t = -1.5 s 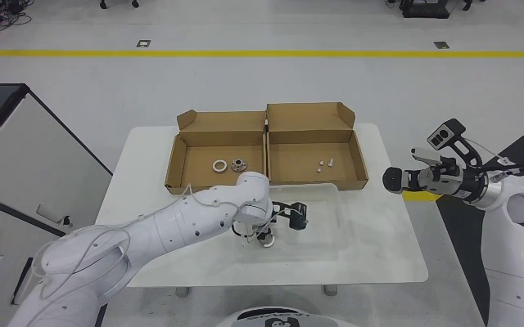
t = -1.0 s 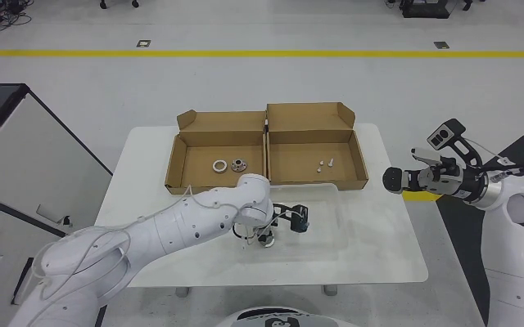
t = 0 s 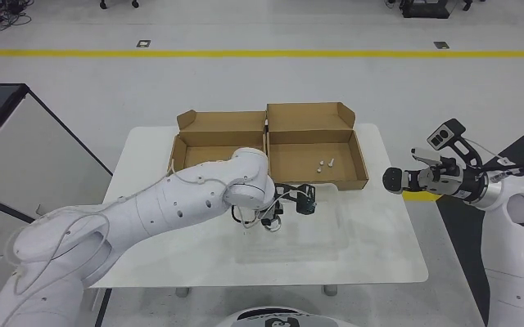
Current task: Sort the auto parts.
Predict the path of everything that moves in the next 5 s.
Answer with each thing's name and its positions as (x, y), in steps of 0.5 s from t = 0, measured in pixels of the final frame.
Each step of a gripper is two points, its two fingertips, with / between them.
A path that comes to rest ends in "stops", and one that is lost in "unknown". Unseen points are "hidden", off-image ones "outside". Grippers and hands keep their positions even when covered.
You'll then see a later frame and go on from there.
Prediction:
silver metal ring: (273, 223) (275, 206) (276, 188) (273, 169) (261, 149) (241, 122) (182, 71) (186, 88) (217, 111) (155, 90) (216, 114)
robot's left gripper: (273, 216)/(273, 216) (273, 210)/(273, 210) (286, 190)/(286, 191) (278, 156)/(278, 157) (269, 139)/(269, 139) (257, 108)/(256, 108) (191, 59)/(190, 60) (208, 82)/(207, 83) (236, 104)/(235, 105) (180, 83)/(178, 83) (253, 119)/(253, 119)

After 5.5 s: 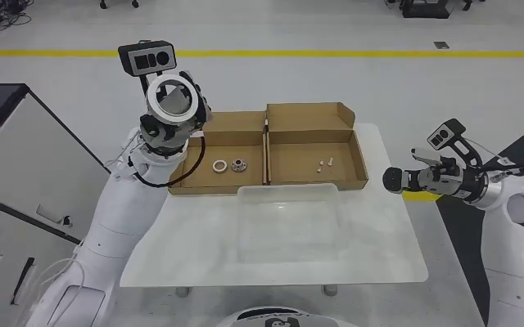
silver metal ring: (172, 99) (182, 98) (266, 116) (253, 136) (228, 146) (208, 155) (203, 162) (203, 167) (206, 169) (206, 169) hidden
robot's left gripper: (197, 91)/(195, 91) (205, 91)/(204, 91) (273, 113)/(273, 113) (248, 133)/(248, 134) (222, 144)/(223, 144) (202, 153)/(202, 153) (197, 161)/(198, 161) (197, 164)/(199, 165) (183, 145)/(216, 163) (212, 118)/(246, 141) (255, 137)/(276, 187)

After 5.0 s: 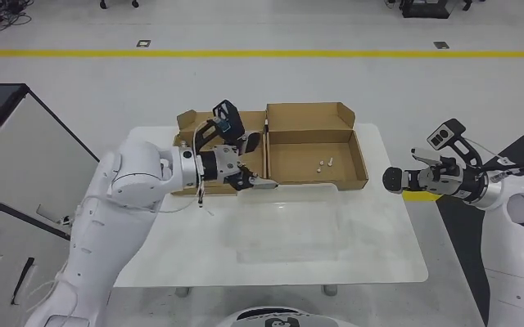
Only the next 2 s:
robot's left gripper: (255, 137)/(276, 187) (263, 155)/(278, 215) stops

